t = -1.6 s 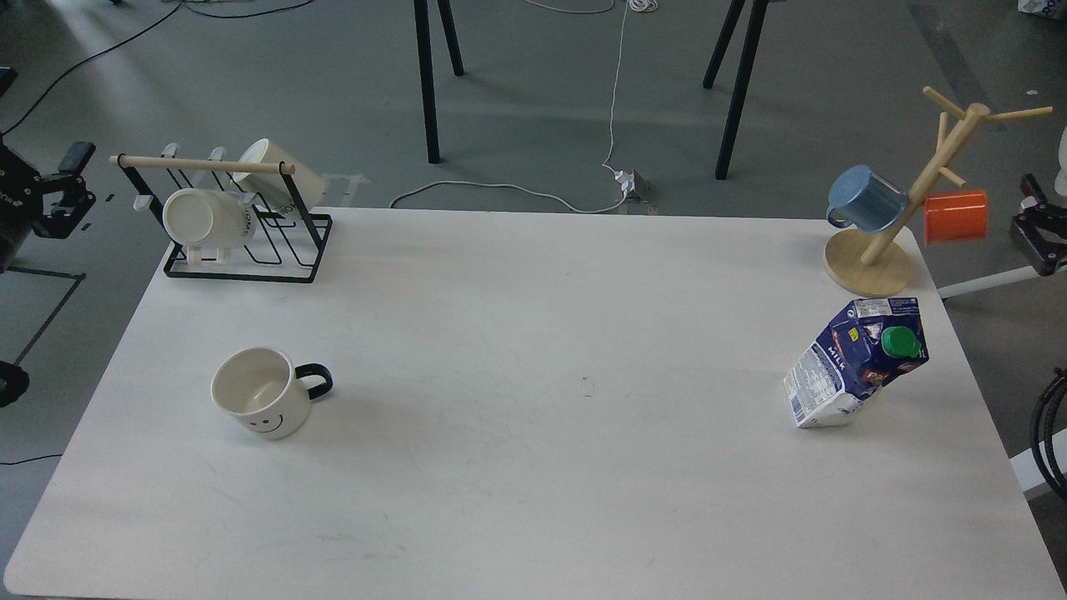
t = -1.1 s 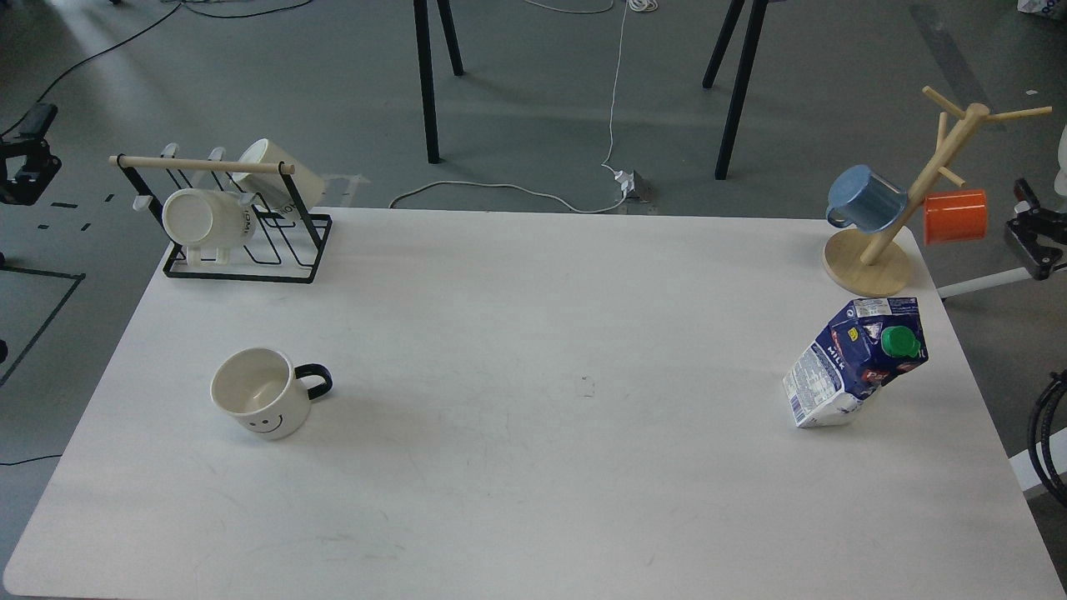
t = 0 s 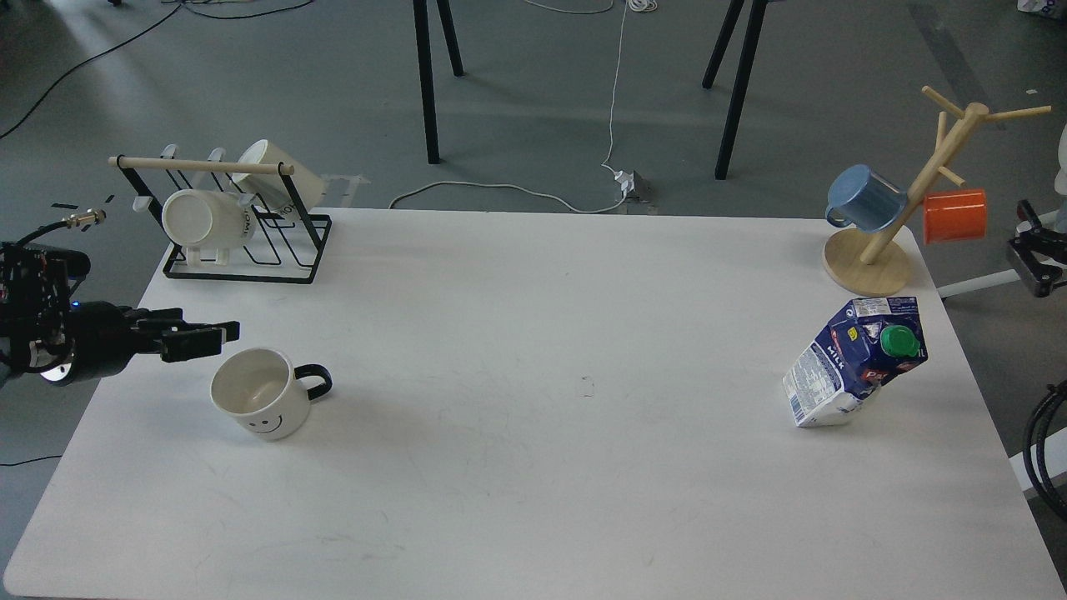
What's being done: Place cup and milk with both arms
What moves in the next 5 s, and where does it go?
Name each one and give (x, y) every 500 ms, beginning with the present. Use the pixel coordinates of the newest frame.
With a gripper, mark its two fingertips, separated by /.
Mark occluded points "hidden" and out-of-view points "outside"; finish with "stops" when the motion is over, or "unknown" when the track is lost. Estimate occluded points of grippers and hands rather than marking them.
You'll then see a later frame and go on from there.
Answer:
white smiley mug with black handle: (267, 393) (267, 393) (267, 393) (267, 393) (309, 363) (351, 333) (449, 347) (489, 376) (499, 395) stops
robot's left gripper: (225, 330)/(169, 318) (252, 351)/(199, 342) (253, 374)/(207, 367) (237, 372)/(229, 370) (235, 369)/(235, 369) (302, 302)/(302, 302) (429, 317)/(429, 317) (456, 346)/(456, 346) (477, 363)/(473, 360) (488, 354)/(474, 346) (458, 257)/(425, 268)
robot's right gripper: outside/(1021, 202) outside/(1018, 204) outside/(1018, 205) outside/(1020, 210) outside/(1022, 211) outside/(1049, 208) outside/(1054, 204) outside/(1053, 206) outside/(1050, 211) stops

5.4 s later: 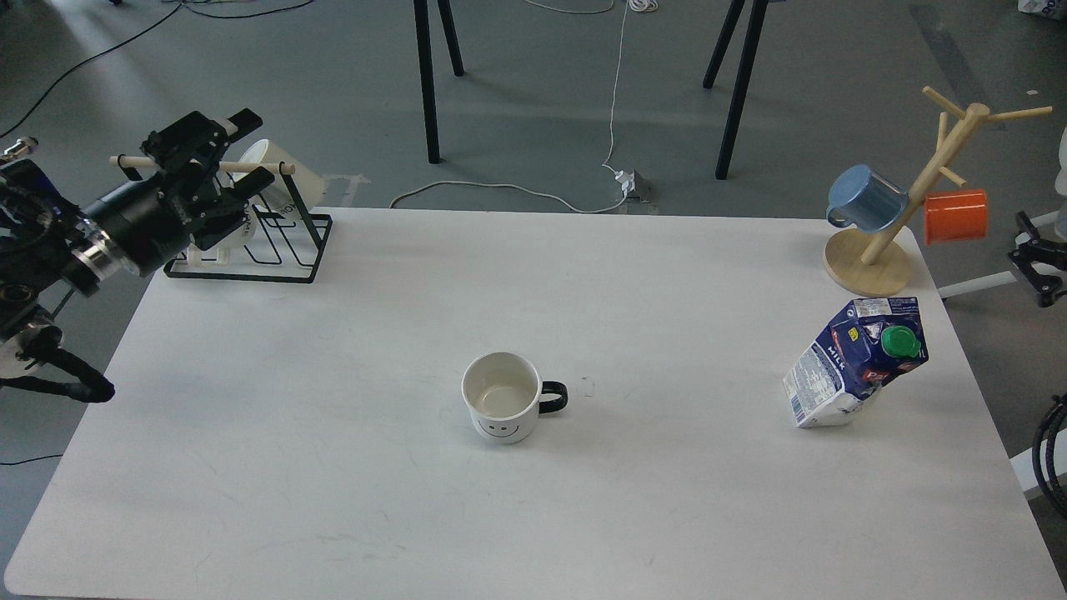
blue and white milk carton with green cap: (855, 362) (855, 362) (855, 362) (855, 362) (855, 362) (855, 362) (841, 362) (748, 353) (672, 369) (650, 373) (647, 381)
robot's left gripper: (243, 125)/(257, 179) (171, 142)/(208, 202) (177, 165)/(212, 224) (203, 200)/(227, 257) (210, 213)/(230, 268) (214, 229)/(231, 284) (214, 237)/(229, 291) (214, 244)/(229, 298) stops
robot's right gripper: outside/(1018, 213) outside/(1044, 263) (986, 447)/(914, 457) (890, 411)/(827, 423) (893, 379)/(829, 390) (860, 361)/(828, 365) (853, 362)/(831, 364) (738, 352)/(717, 360) (677, 371)/(656, 380) (656, 374)/(633, 384) (660, 376)/(630, 390)

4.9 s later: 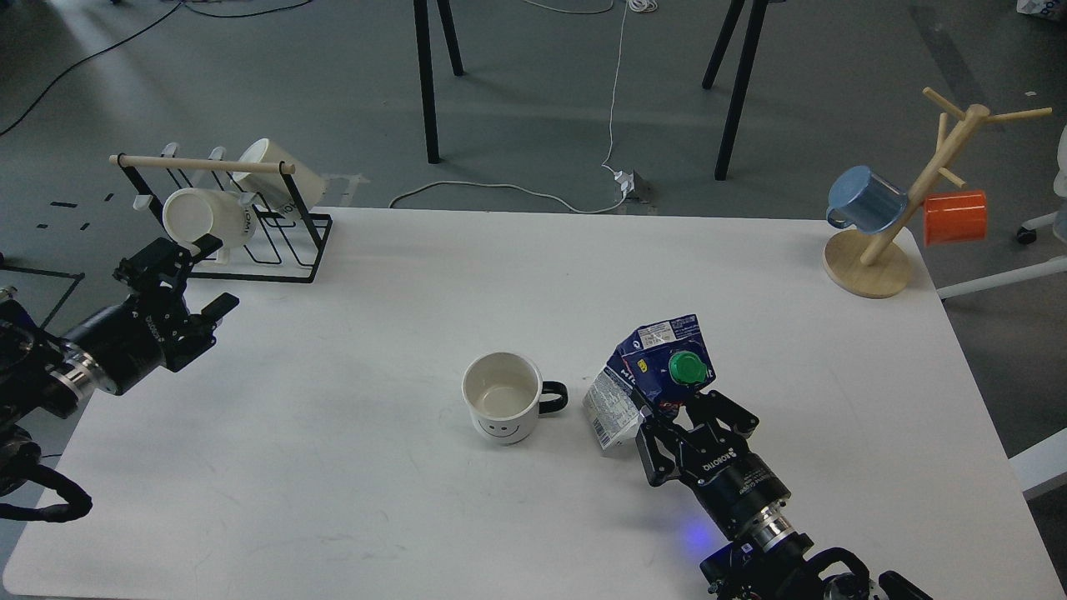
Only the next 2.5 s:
robot's right gripper: (660, 376)/(630, 390) (662, 377)/(628, 392) (672, 385)/(614, 415) (673, 404)/(615, 438) (748, 446)/(689, 487) (944, 242)/(864, 285)

